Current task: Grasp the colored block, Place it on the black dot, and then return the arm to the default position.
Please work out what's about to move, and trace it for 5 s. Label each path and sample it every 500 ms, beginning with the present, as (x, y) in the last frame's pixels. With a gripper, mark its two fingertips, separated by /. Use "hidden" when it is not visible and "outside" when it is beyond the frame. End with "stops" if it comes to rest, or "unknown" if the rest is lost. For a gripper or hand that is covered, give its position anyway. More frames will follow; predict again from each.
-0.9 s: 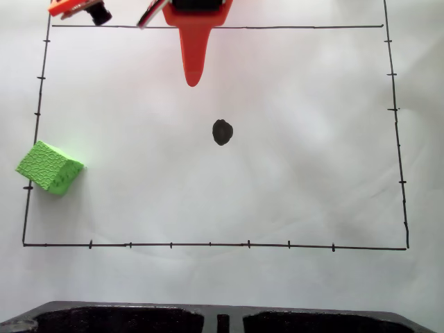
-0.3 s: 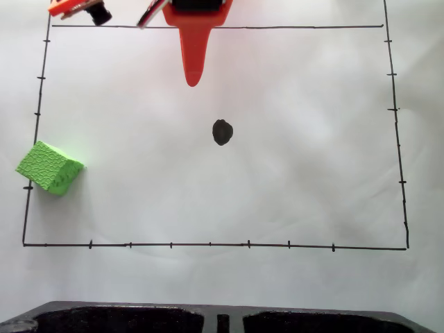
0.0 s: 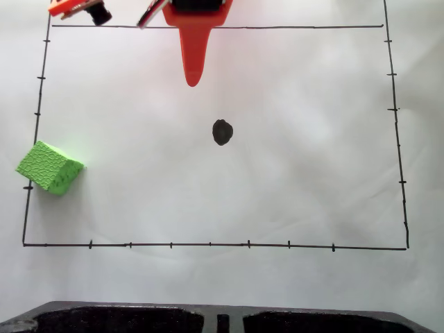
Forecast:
gripper: (191, 90)/(191, 90) (175, 91)/(175, 91) (115, 68)/(115, 68) (31, 88)/(31, 88) (21, 107)/(20, 107) (33, 134)/(33, 134) (43, 136)/(2, 169) (53, 138)/(2, 182) (73, 149)/(27, 195) (77, 149)/(39, 188) (82, 141)/(64, 160)

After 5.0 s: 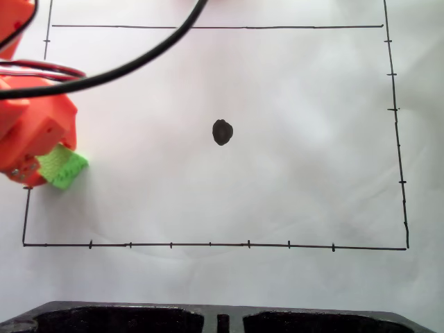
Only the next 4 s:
green foam block: (58, 163) (104, 140) hidden hidden hidden hidden (216, 128) stops
gripper: (82, 141)/(64, 160) (117, 125)/(106, 143) (201, 130)/(199, 150) (222, 109)/(223, 129) (216, 98)/(216, 123) (212, 95)/(215, 137) (206, 35)/(215, 86) (191, 16)/(192, 22) (188, 44)/(188, 44)

